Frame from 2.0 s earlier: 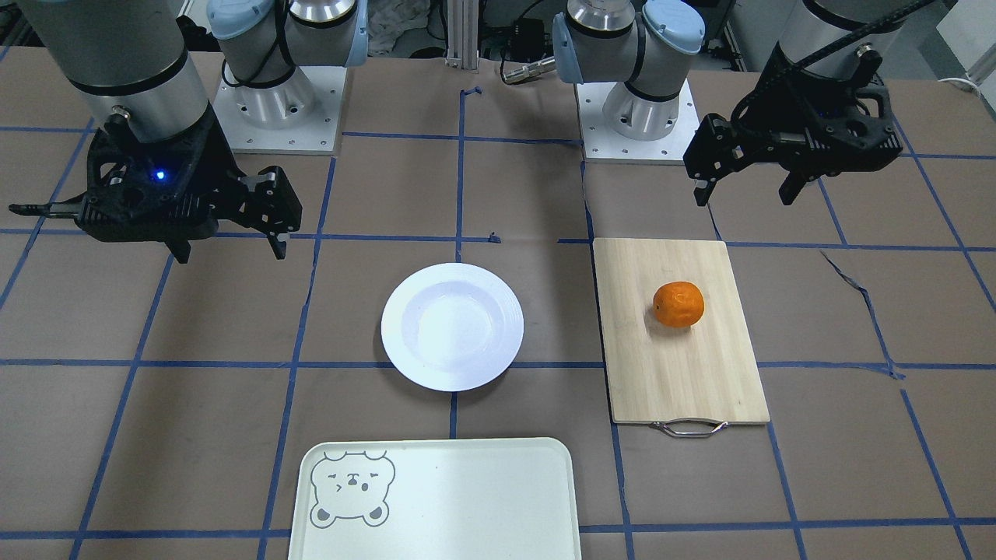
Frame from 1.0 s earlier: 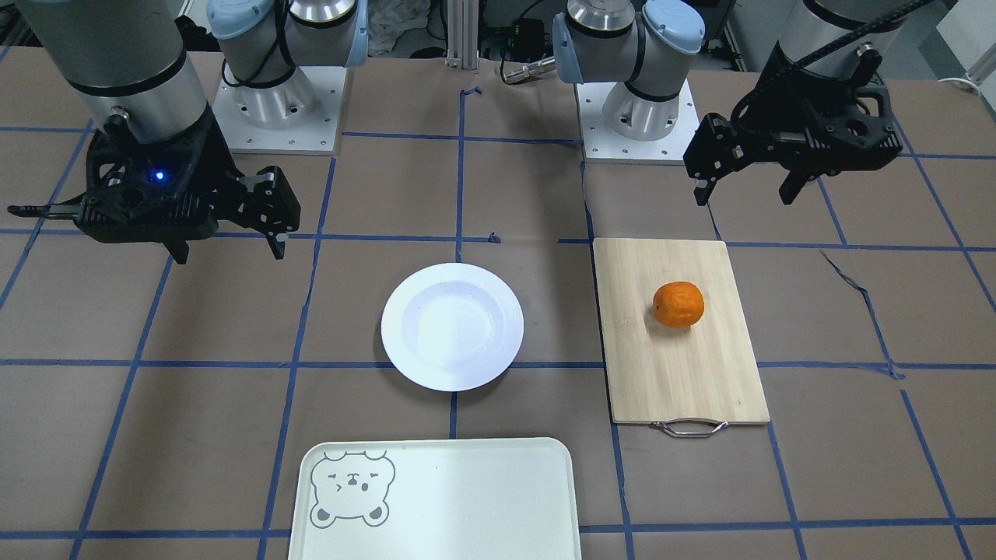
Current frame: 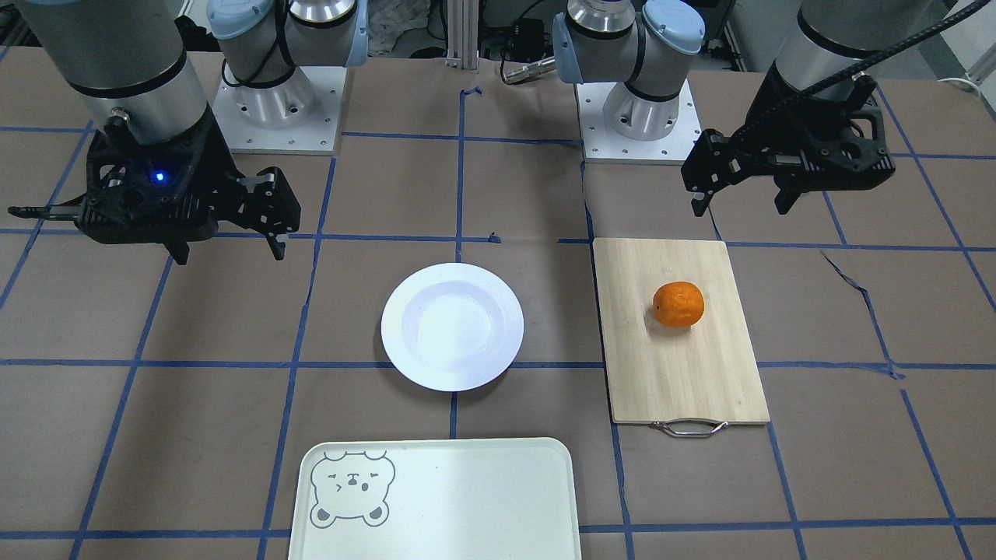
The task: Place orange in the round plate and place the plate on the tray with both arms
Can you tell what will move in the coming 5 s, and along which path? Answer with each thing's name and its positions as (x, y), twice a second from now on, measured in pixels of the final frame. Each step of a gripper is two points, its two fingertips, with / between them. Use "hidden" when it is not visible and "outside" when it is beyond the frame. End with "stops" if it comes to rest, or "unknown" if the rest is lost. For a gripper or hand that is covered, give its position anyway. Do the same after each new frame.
orange: (679, 305) (679, 305) (679, 305) (679, 305) (679, 305) (679, 305) (679, 305) (681, 307) (684, 310) (687, 313) (635, 330)
robot's left gripper: (775, 206)/(699, 208) (782, 200)/(706, 203) (780, 228)/(709, 232) (763, 287)/(705, 290) (737, 307)/(685, 310) (718, 318)/(669, 321) (705, 319)/(657, 321) (700, 312)/(653, 314) (694, 311)/(658, 313) (706, 319)/(667, 325) (660, 336)/(618, 344)

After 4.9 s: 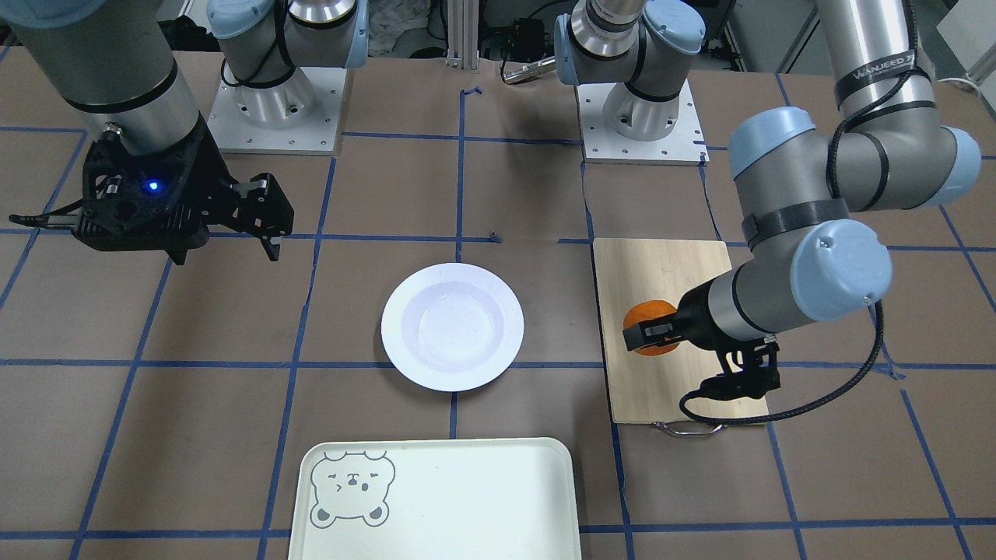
orange: (650, 328) (562, 337) (492, 343) (464, 342) (437, 341) (452, 343) stops
robot's left gripper: (673, 333)/(632, 342) (580, 346)/(537, 353) (511, 345)/(469, 352) (483, 325)/(441, 332) (491, 323)/(435, 333) (566, 337)/(505, 349) (699, 299)/(630, 316) (765, 260)/(693, 281) (787, 257)/(718, 281) (761, 236)/(692, 257) (752, 220)/(683, 239)
robot's right gripper: (273, 256)/(189, 259) (273, 256)/(189, 258) (274, 255)/(190, 258) (274, 255)/(190, 258) (274, 255)/(190, 258) (286, 264)/(204, 268) (345, 311)/(277, 319) (392, 323)/(338, 328) (424, 318)/(375, 323) (427, 320)/(379, 325) (434, 317)/(387, 321)

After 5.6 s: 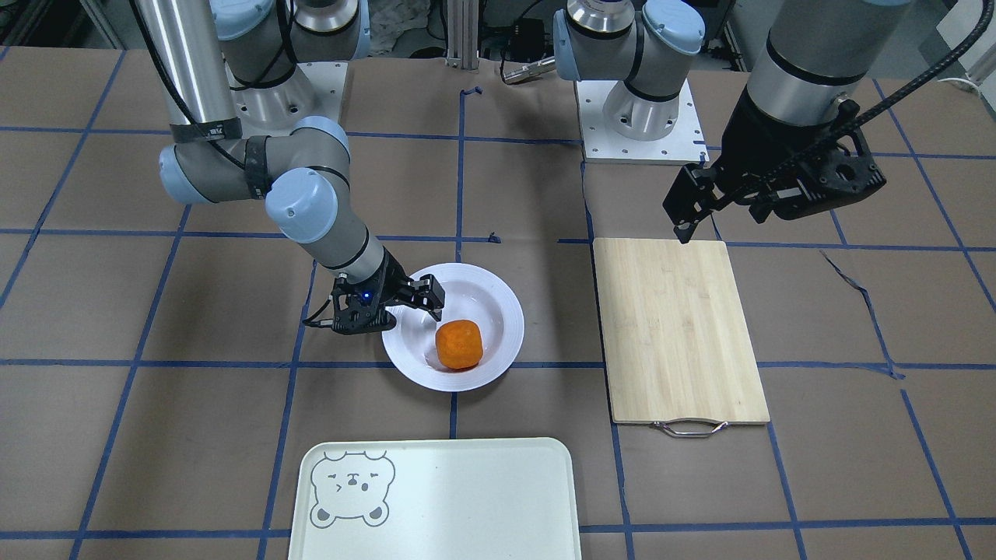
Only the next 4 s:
orange: (458, 344) (464, 353) (470, 362) (475, 394) (476, 447) (467, 492) (458, 538) (455, 558) (457, 558)
white round plate: (451, 325) (460, 333) (468, 340) (474, 374) (476, 427) (470, 469) (465, 511) (462, 530) (462, 530)
robot's right gripper: (433, 319)/(407, 322) (424, 323)/(418, 324) (431, 329)/(428, 329) (436, 346)/(432, 346) (431, 455)/(427, 454) (418, 539)/(414, 538) (412, 525)/(398, 520) (373, 506)/(320, 495) (272, 388)/(191, 385)

